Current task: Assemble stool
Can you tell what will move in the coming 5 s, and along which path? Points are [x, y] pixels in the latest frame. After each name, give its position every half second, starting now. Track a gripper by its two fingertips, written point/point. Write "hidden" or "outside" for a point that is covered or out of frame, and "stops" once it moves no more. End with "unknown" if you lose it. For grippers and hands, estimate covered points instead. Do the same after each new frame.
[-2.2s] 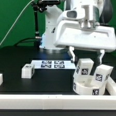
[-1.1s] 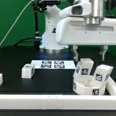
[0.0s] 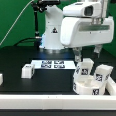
white stool leg with tags: [102, 76] [102, 76] [102, 76] [102, 76] [102, 76] [102, 77] [102, 77] [101, 78] [102, 78] [103, 78] [103, 78]
round white stool seat: [89, 86] [89, 86] [89, 86] [89, 86] [89, 86] [90, 86] [89, 87] [89, 87] [90, 87] [91, 87] [92, 88]
gripper: [81, 61]/[93, 58] [81, 62]/[88, 58] [85, 63]/[83, 58] [86, 64]/[78, 59] [83, 66]/[79, 62] [82, 66]/[79, 63] [79, 65]/[80, 63] [77, 64]/[84, 63] [77, 64]/[86, 64] [76, 64]/[87, 65] [78, 63]/[88, 65]

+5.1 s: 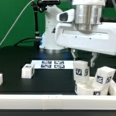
gripper: [78, 63]/[89, 65] [82, 63]/[90, 66] [84, 63]/[89, 66] [85, 58]/[95, 62] [82, 58]/[98, 62] [81, 58]/[103, 60] [78, 59]/[101, 59] [78, 60]/[96, 58] [78, 61]/[90, 58] [82, 64]/[84, 59] [83, 67]/[79, 60]

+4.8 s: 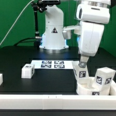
white stool leg with tags: [81, 73] [81, 73] [81, 73] [81, 73] [78, 72] [77, 72] [77, 71] [77, 72] [77, 72] [80, 72] [82, 73]
white stool leg with tags: [103, 79] [103, 79] [103, 79] [104, 79] [100, 80] [92, 82] [88, 82] [87, 82] [85, 82] [88, 82] [90, 82]
round white stool seat: [93, 88] [93, 88] [93, 88] [93, 88] [91, 89] [88, 89] [86, 90] [86, 90] [85, 90] [87, 90] [89, 90]
gripper: [82, 66]/[80, 60] [83, 68]/[78, 61] [84, 69]/[80, 62] [84, 67]/[82, 64] [82, 67]/[83, 64] [76, 66]/[82, 64] [75, 64]/[85, 64] [72, 64]/[83, 65] [73, 64]/[84, 66] [75, 64]/[84, 67] [77, 64]/[81, 67]

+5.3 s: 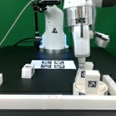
white stool leg with tags: [84, 74] [88, 74] [91, 74] stops
round white stool seat: [90, 90] [94, 90] [95, 91] stops
gripper: [81, 65]/[82, 67] [88, 65]/[84, 68] [90, 65]/[85, 68] [97, 58]/[92, 64] [92, 58]/[97, 63] [87, 60]/[102, 62] [83, 61]/[104, 61] [85, 62]/[108, 61] [83, 64]/[104, 61] [86, 67]/[99, 63] [86, 70]/[96, 66]

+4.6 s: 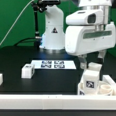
white stool leg with tags: [91, 74] [91, 74] [88, 74] [87, 75] [86, 75] [86, 75] [85, 75] [85, 75] [85, 74] [87, 74] [90, 74]
white stool leg with tags: [91, 83] [91, 83] [88, 83] [88, 83] [90, 83] [90, 83] [90, 83] [90, 82] [89, 82] [87, 81] [84, 81]
round white stool seat: [95, 91] [95, 91] [92, 91] [92, 91] [93, 91] [94, 91] [95, 91] stops
gripper: [86, 68]/[98, 64] [87, 69]/[94, 66] [84, 69]/[90, 67] [81, 69]/[90, 68] [80, 69]/[91, 69] [83, 68]/[94, 69] [83, 68]/[92, 70] [86, 68]/[91, 70] [88, 67]/[88, 70] [91, 67]/[88, 70] [94, 67]/[88, 70]

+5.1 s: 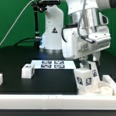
gripper: [95, 67]/[89, 70] [101, 59]/[91, 64] [97, 60]/[96, 63] [96, 58]/[108, 60] [91, 59]/[110, 59] [87, 61]/[110, 59] [87, 62]/[108, 59] [90, 63]/[104, 60] [86, 67]/[99, 63] [87, 67]/[95, 66] [86, 67]/[96, 66]

